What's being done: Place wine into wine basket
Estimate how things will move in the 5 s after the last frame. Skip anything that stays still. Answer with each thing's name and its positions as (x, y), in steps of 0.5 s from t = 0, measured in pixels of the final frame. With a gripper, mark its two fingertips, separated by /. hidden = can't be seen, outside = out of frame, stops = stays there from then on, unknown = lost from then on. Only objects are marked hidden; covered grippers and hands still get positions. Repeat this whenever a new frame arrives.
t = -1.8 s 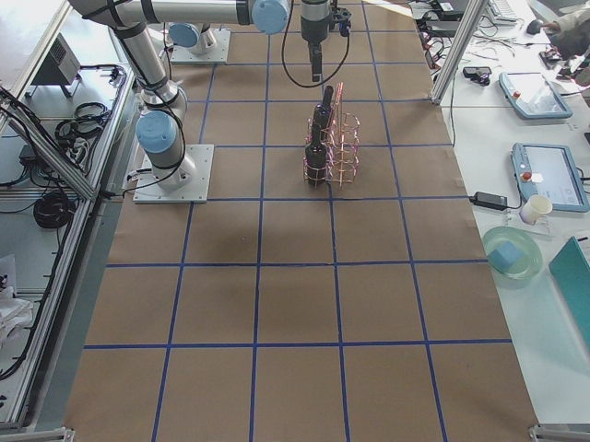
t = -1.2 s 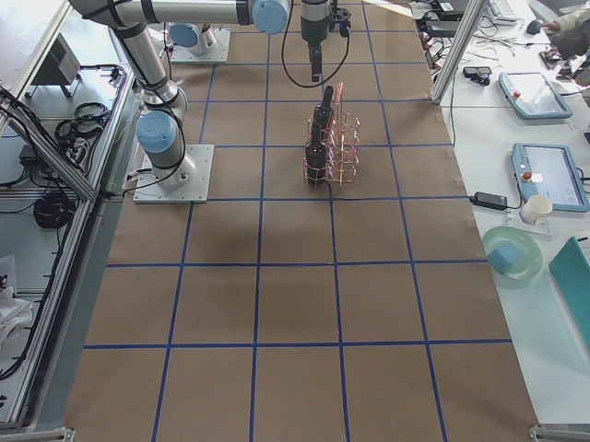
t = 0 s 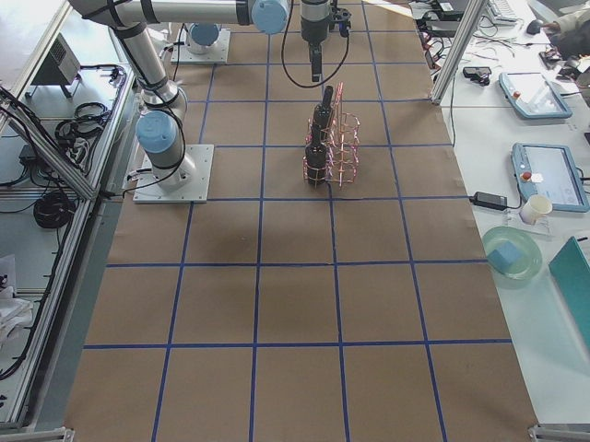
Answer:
dark wine bottle: hidden hidden hidden hidden hidden hidden (297, 40) (289, 50) (278, 63) (277, 67) (278, 68)
robot's left gripper: outside outside outside outside outside outside outside/(307, 2) (283, 26)/(285, 31) (275, 37)/(277, 42) (274, 40)/(277, 45) (276, 42)/(278, 47)

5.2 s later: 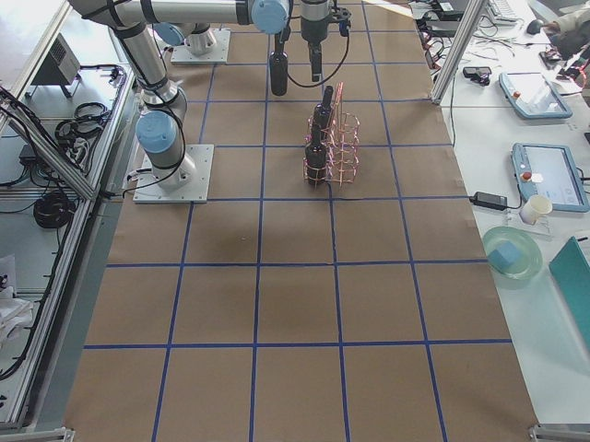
robot's left gripper: (277, 42)/(280, 47) (278, 44)/(281, 50) (287, 30)/(295, 42) outside/(316, 5) outside outside outside outside outside outside outside
robot's right gripper: (313, 63)/(315, 82) (313, 63)/(314, 82) (312, 60)/(314, 79) (301, 39)/(300, 56) (284, 23)/(280, 39) (282, 25)/(278, 40) (279, 33)/(275, 48) (278, 38)/(274, 52) (278, 44)/(276, 53) (276, 44)/(274, 50) (281, 37)/(280, 42)

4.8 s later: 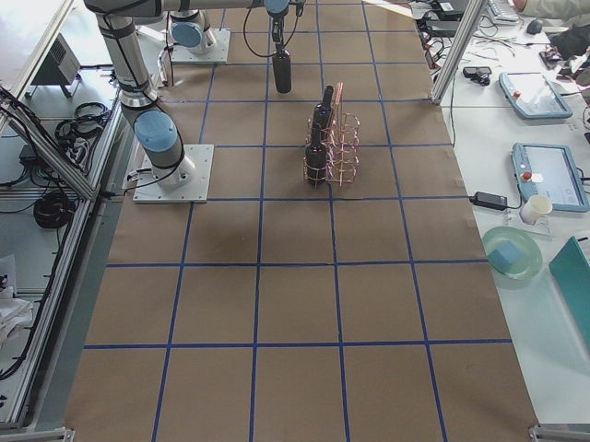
dark wine bottle: (282, 66) (292, 75) (302, 83) (309, 93) (316, 102) (322, 111) (320, 119) (319, 129) (319, 135) stops
robot's right gripper: (277, 41)/(276, 47) (287, 34)/(286, 39) (300, 53)/(299, 59) (313, 74)/(312, 81) (321, 82)/(320, 89) (322, 86)/(321, 94) (320, 92)/(320, 99) (319, 102)/(318, 109) (321, 111)/(320, 118) (321, 113)/(320, 121) (332, 92)/(330, 113)

